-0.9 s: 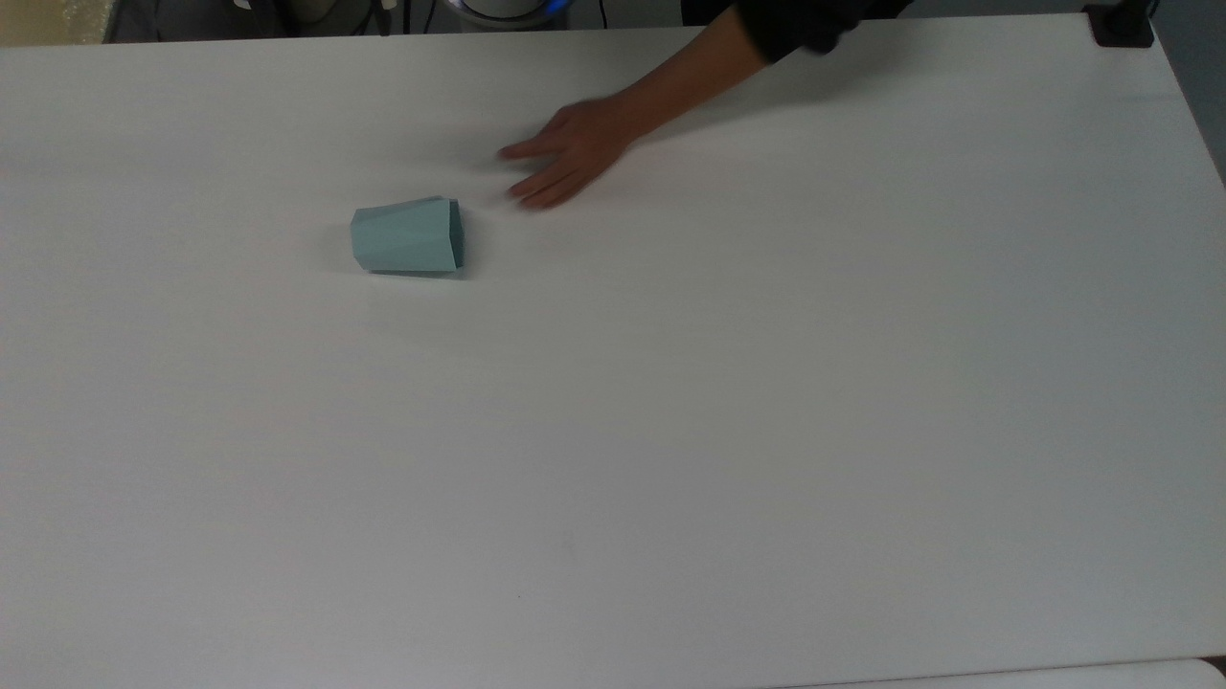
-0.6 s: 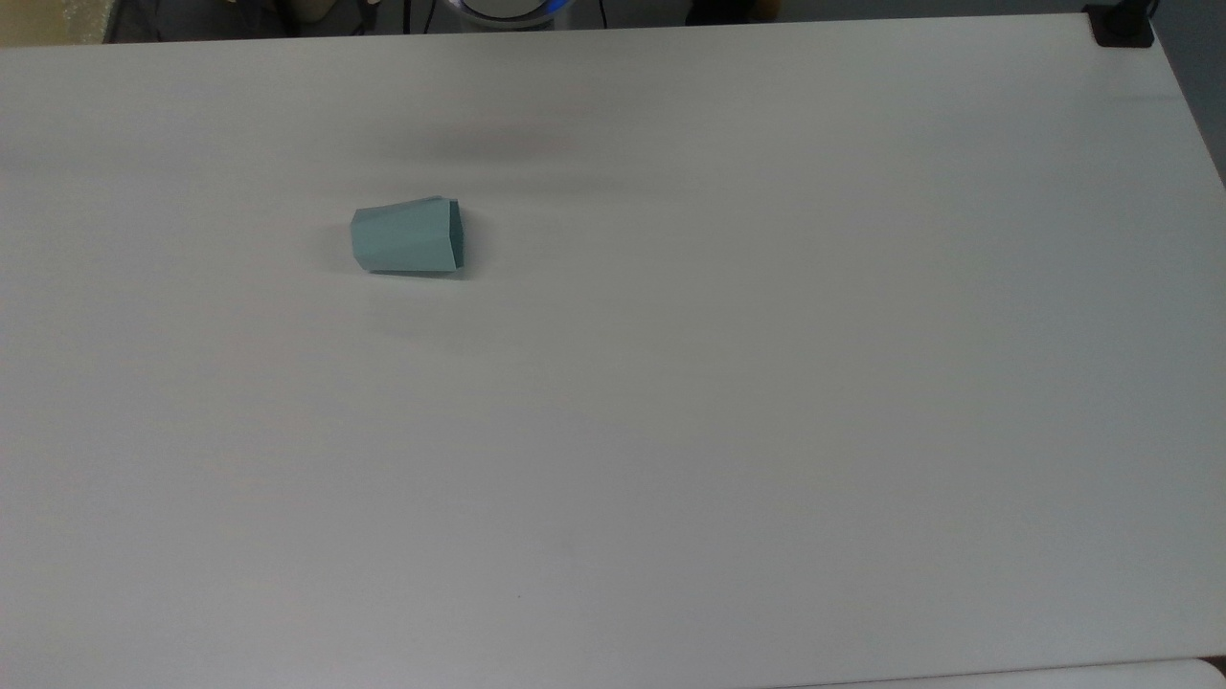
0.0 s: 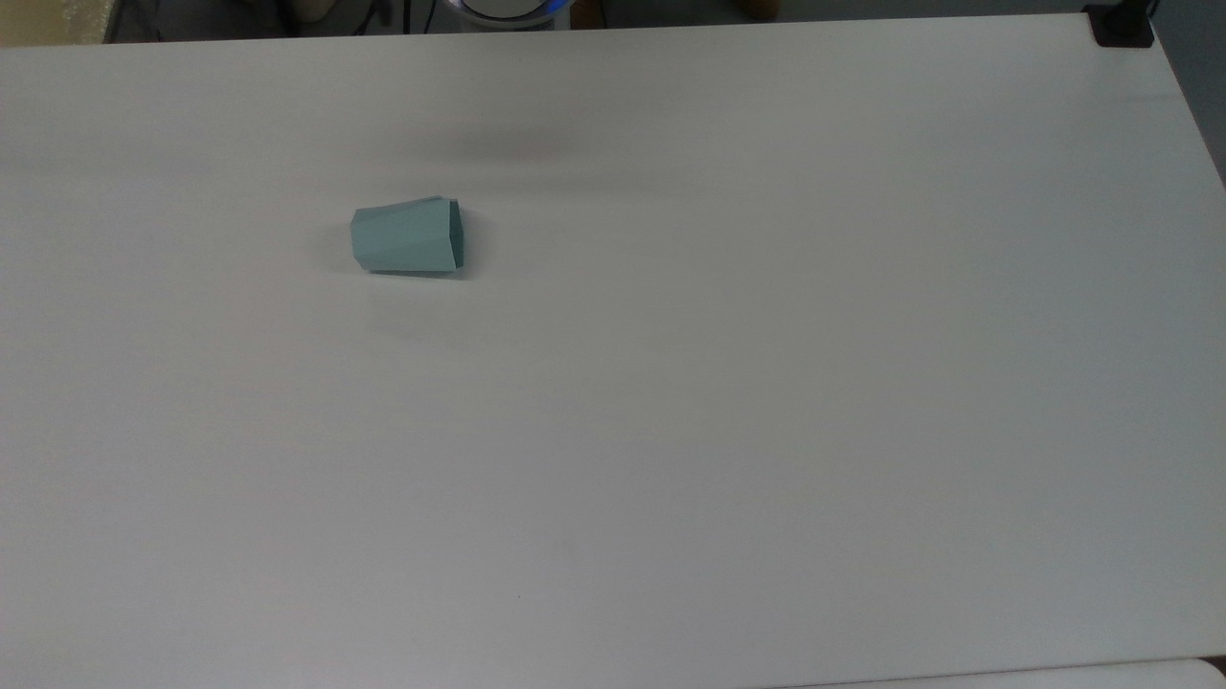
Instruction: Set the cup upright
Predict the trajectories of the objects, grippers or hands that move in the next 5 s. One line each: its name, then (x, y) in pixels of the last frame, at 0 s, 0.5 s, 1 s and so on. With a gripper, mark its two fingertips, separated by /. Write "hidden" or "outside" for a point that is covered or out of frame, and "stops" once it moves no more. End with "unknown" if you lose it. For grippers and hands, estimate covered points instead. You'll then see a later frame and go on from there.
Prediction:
teal faceted cup: (408, 235) (408, 235) (408, 235) (408, 235) (408, 235) (408, 235) (408, 235) (408, 237) (415, 238) (437, 214) (493, 197)
black robot gripper: outside (429, 42)/(542, 77) (520, 120)/(588, 166) (504, 155)/(555, 204) (447, 166)/(495, 215) (407, 185)/(457, 231) (390, 197)/(439, 241) (385, 210)/(417, 240) (388, 217)/(398, 228) (398, 195)/(409, 202) (448, 193)/(459, 194)

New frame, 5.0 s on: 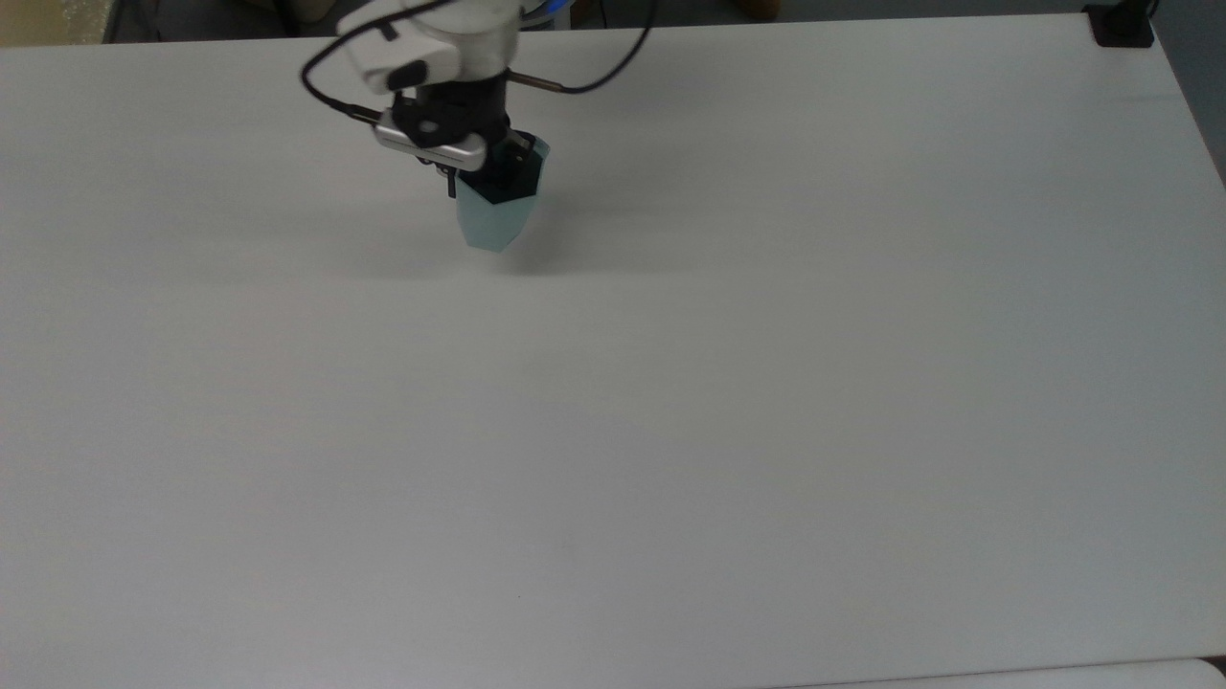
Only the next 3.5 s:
teal faceted cup: (498, 195) (468, 223) (473, 224) stops
black robot gripper: (452, 193)/(464, 193) (433, 214)/(445, 214) (437, 216)/(448, 216) (438, 218)/(466, 226) (421, 204)/(482, 221) (368, 153)/(459, 169) (289, 78)/(398, 84) outside

